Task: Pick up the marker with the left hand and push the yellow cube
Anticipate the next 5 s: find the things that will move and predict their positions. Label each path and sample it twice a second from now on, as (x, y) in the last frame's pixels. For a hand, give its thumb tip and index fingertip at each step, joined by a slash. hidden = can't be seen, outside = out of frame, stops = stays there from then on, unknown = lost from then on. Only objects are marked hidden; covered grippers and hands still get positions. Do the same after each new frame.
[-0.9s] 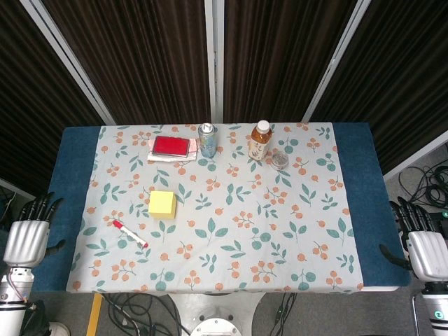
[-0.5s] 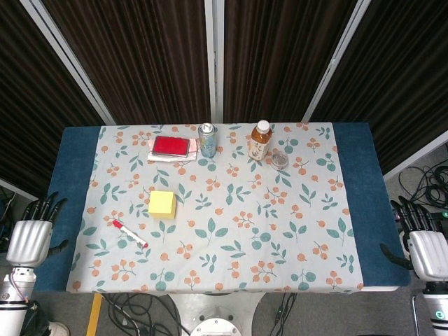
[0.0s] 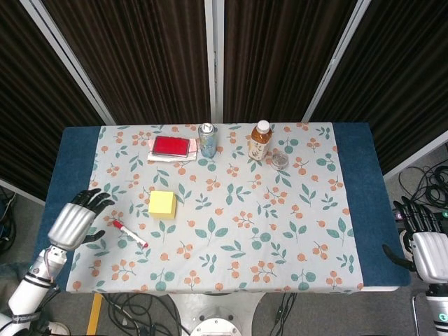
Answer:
white marker with red cap: (130, 234) (130, 234) (130, 234) (130, 234) (130, 234) (129, 230) (120, 217) (129, 208) (144, 204) (163, 201) (168, 197)
yellow cube: (162, 204) (162, 204) (162, 204) (162, 204) (162, 204) (162, 204) (163, 204) (164, 204) (175, 204) (193, 202) (202, 200)
left robot hand: (104, 232)/(114, 203) (125, 237)/(135, 220) (127, 238)/(137, 226) (127, 237)/(136, 227) (127, 236)/(134, 228) (126, 232)/(128, 225) (117, 221)/(118, 212) (127, 212)/(129, 204) (141, 208)/(144, 199) (159, 205)/(162, 196) (164, 200)/(167, 192)
right robot hand: (384, 245)/(393, 202) (384, 246)/(395, 202) (384, 246)/(394, 202) (384, 246)/(394, 203) (384, 246)/(395, 203) (384, 246)/(394, 203) (385, 246)/(396, 202) (387, 246)/(398, 203) (389, 247)/(401, 204) stops

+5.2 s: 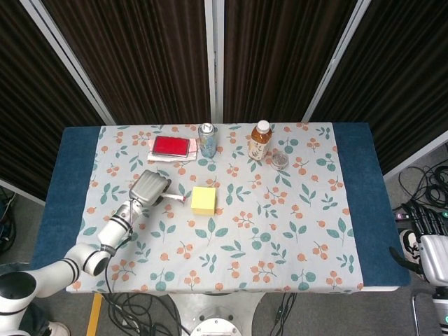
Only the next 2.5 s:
white marker with red cap: (166, 195) (179, 197) (202, 198) (223, 205) (214, 199) (170, 199)
yellow cube: (204, 200) (210, 200) (232, 204) (254, 211) stops
left robot hand: (162, 199)/(165, 190) (176, 200)/(179, 192) (198, 202)/(202, 193) (219, 209)/(224, 200) (210, 203)/(215, 194) (167, 202)/(171, 193)

